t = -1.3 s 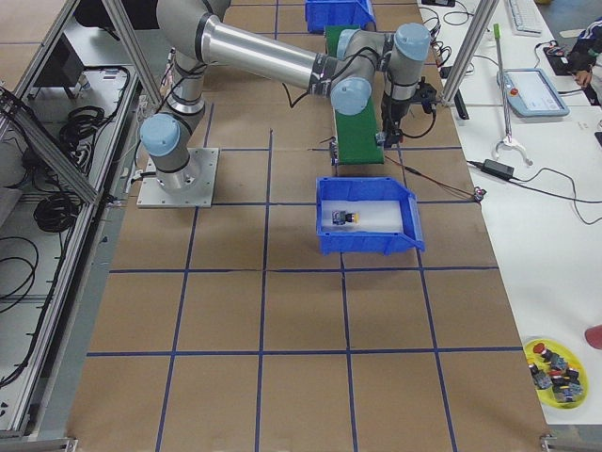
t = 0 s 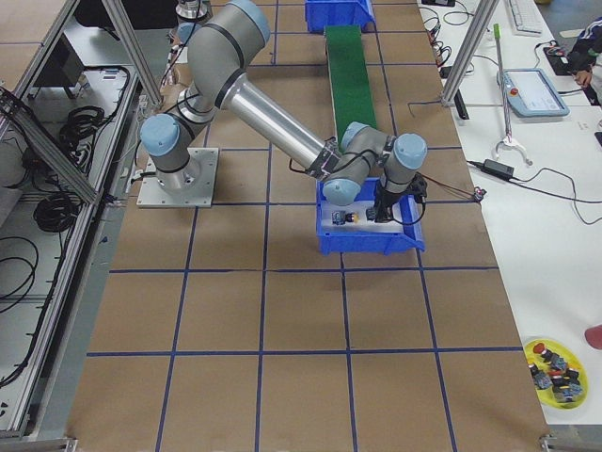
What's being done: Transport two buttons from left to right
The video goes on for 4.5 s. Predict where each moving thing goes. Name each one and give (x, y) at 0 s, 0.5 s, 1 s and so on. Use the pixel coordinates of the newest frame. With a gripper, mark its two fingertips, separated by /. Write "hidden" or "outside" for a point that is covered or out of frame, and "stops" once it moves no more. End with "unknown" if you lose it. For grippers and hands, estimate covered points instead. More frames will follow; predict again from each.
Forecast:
robot's right gripper: (377, 210)/(379, 221) (376, 212)/(378, 223) (380, 203)/(384, 226) (386, 173)/(390, 197) (362, 111)/(361, 134) (326, 61)/(323, 80) (317, 60)/(315, 78) stops

